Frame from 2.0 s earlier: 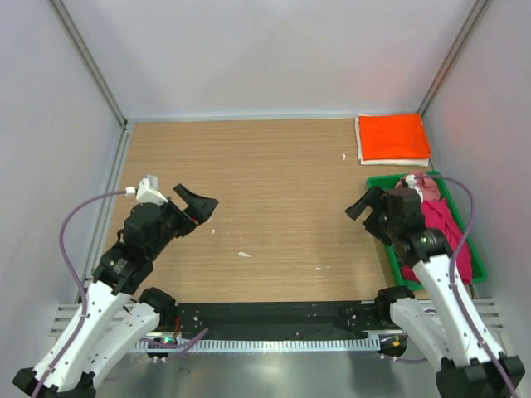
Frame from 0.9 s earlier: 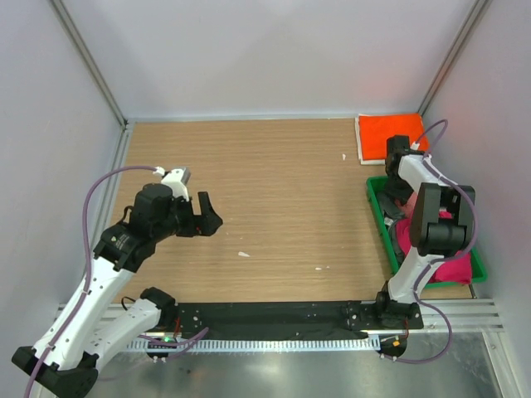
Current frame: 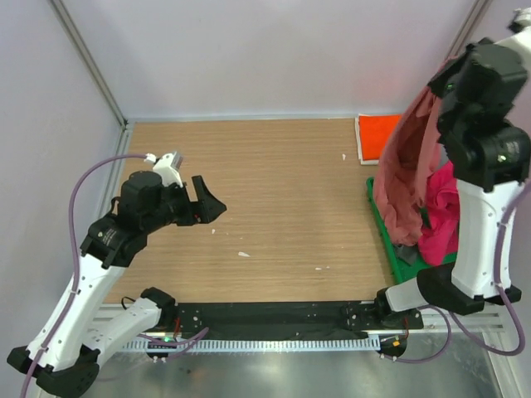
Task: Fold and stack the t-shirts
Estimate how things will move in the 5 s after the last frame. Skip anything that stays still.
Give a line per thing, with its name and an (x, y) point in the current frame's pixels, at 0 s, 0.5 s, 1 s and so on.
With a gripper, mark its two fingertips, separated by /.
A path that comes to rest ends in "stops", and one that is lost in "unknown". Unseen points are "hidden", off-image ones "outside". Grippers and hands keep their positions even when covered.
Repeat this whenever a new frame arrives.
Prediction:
salmon pink t-shirt: (408, 162) (380, 158) (300, 196) (251, 219) (253, 214) (267, 168) (252, 200) (246, 214) stops
robot's left gripper: (202, 208)/(225, 206) (185, 212)/(209, 205) (172, 214)/(197, 201) (197, 212)/(225, 204) (203, 210)/(205, 209) (193, 129)/(193, 129) (142, 237)/(169, 216) (179, 196)/(200, 188) (194, 178)/(211, 173) (193, 182)/(208, 177) (192, 184)/(209, 177)
robot's right gripper: (452, 64)/(452, 64) (342, 21)/(342, 21) (256, 170)/(276, 175) (299, 250)/(322, 250) (307, 239)/(308, 239) (325, 154)/(325, 154) (324, 260)/(341, 263) (311, 212)/(324, 215) (298, 190)/(310, 193) (302, 192)/(308, 194) (305, 189)/(307, 190)

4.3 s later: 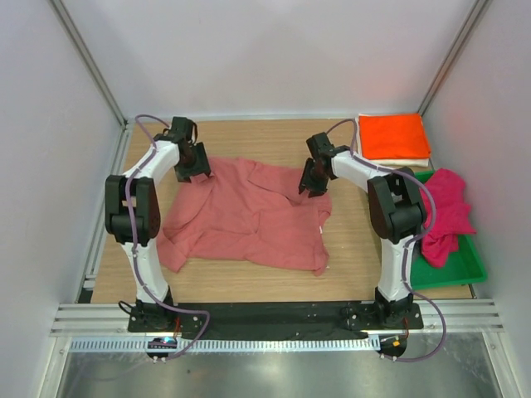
salmon pink t-shirt: (246, 214) (246, 214) (246, 214) (246, 214) (242, 203) (238, 191) (243, 178) (256, 168) stops
robot's left gripper: (192, 181)/(208, 176) (195, 183)/(211, 177) (191, 180)/(206, 173) (200, 182)/(206, 179) (200, 177)/(200, 177) (185, 154)/(185, 154) (125, 129)/(149, 118) (213, 204)/(230, 204) (220, 219)/(230, 220) (224, 222)/(225, 223) (216, 214)/(216, 214)
robot's right gripper: (301, 193)/(309, 196) (305, 190)/(305, 190) (300, 188)/(306, 191) (287, 193)/(297, 196) (293, 197)/(301, 199) (297, 196)/(297, 196) (313, 123)/(325, 129) (319, 177)/(334, 182) (324, 183)/(340, 188) (326, 184)/(341, 189) (319, 173)/(334, 178)

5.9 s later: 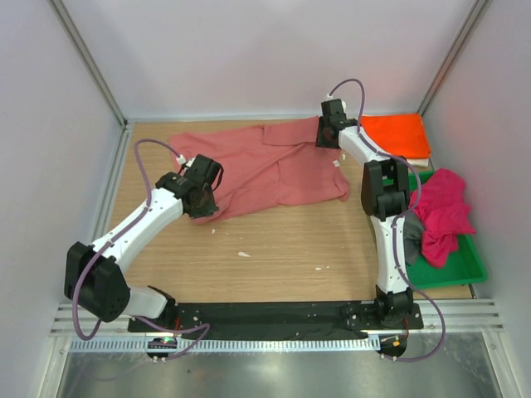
salmon pink t-shirt: (257, 167) (257, 167) (258, 167) (268, 154) (263, 130) (276, 175) (259, 209) (247, 200) (248, 187) stops
robot's left gripper: (207, 214)/(207, 214) (204, 213)/(204, 213) (198, 210)/(198, 210) (170, 171)/(170, 171) (132, 107)/(132, 107) (58, 103)/(58, 103) (128, 81)/(128, 81) (158, 141)/(158, 141) (164, 135)/(164, 135) (156, 140)/(156, 140) (158, 151)/(158, 151)
robot's right gripper: (320, 146)/(327, 146) (320, 148)/(325, 149) (327, 142)/(327, 142) (350, 100)/(350, 100) (412, 75)/(412, 75) (524, 89)/(524, 89) (396, 26)/(396, 26) (329, 100)/(329, 100) (325, 105)/(325, 105) (333, 121)/(333, 121) (335, 145)/(335, 145)

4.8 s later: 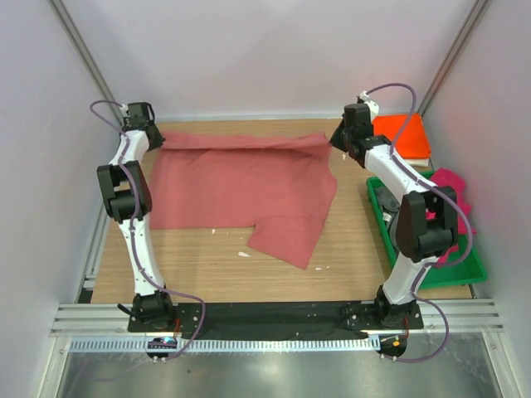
robot's left gripper: (159, 145)/(159, 145) (157, 157)/(157, 157) (158, 161)/(158, 161) (156, 166)/(160, 163) (162, 155)/(167, 150) (176, 147)/(180, 142) (170, 149)/(172, 144) (168, 148)/(173, 135) (212, 141)/(219, 136) (265, 146)/(275, 143) (274, 154)/(281, 152)
robot's right gripper: (335, 139)/(335, 139) (333, 145)/(333, 145) (336, 147)/(336, 147) (331, 149)/(334, 150) (322, 135)/(332, 141) (317, 136)/(325, 141) (327, 137)/(327, 137) (327, 133)/(334, 139) (313, 130)/(321, 134) (296, 164)/(306, 169) (314, 166)/(324, 171)

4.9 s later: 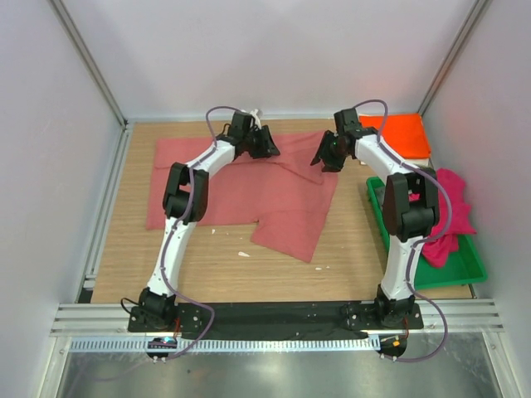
robot's left gripper: (273, 155)/(280, 153) (280, 149)/(286, 147) (282, 151)/(286, 149) (285, 151)/(286, 150) (285, 152)/(285, 152) (285, 151)/(285, 151) (285, 150)/(286, 150) (285, 152)/(285, 152) (274, 152)/(274, 152) (267, 150)/(267, 150) (268, 148)/(268, 148)
robot's right gripper: (313, 165)/(323, 170) (321, 175)/(330, 181) (321, 175)/(329, 180) (323, 177)/(328, 181) (322, 180)/(327, 183) (320, 178)/(326, 182) (320, 178)/(324, 180) (323, 178)/(323, 178) (321, 151)/(321, 151) (316, 147)/(316, 147) (313, 138)/(313, 138)

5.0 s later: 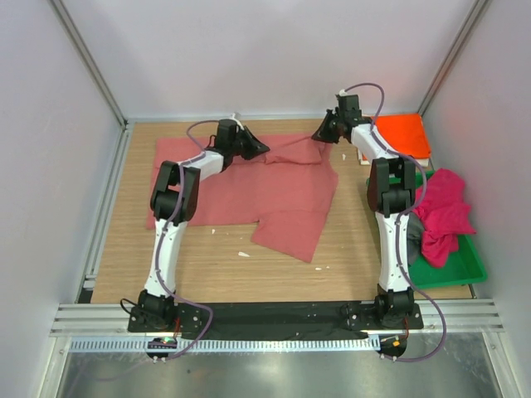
robot's left gripper: (268, 148)/(268, 148) (269, 143)/(269, 143) (267, 143)/(268, 143) (260, 139)/(265, 136) (275, 150)/(277, 149) (270, 160)/(277, 155) (229, 166)/(236, 163) (161, 225)/(168, 215) (143, 238)/(149, 227) (144, 231)/(149, 222) (147, 224)/(147, 224)
robot's right gripper: (313, 138)/(313, 138) (316, 136)/(316, 136) (315, 137)/(315, 137) (324, 124)/(330, 128) (299, 151)/(299, 151) (316, 157)/(316, 157) (332, 151)/(344, 158) (314, 225)/(327, 230) (313, 232)/(326, 239) (311, 233)/(323, 240) (311, 237)/(323, 244)

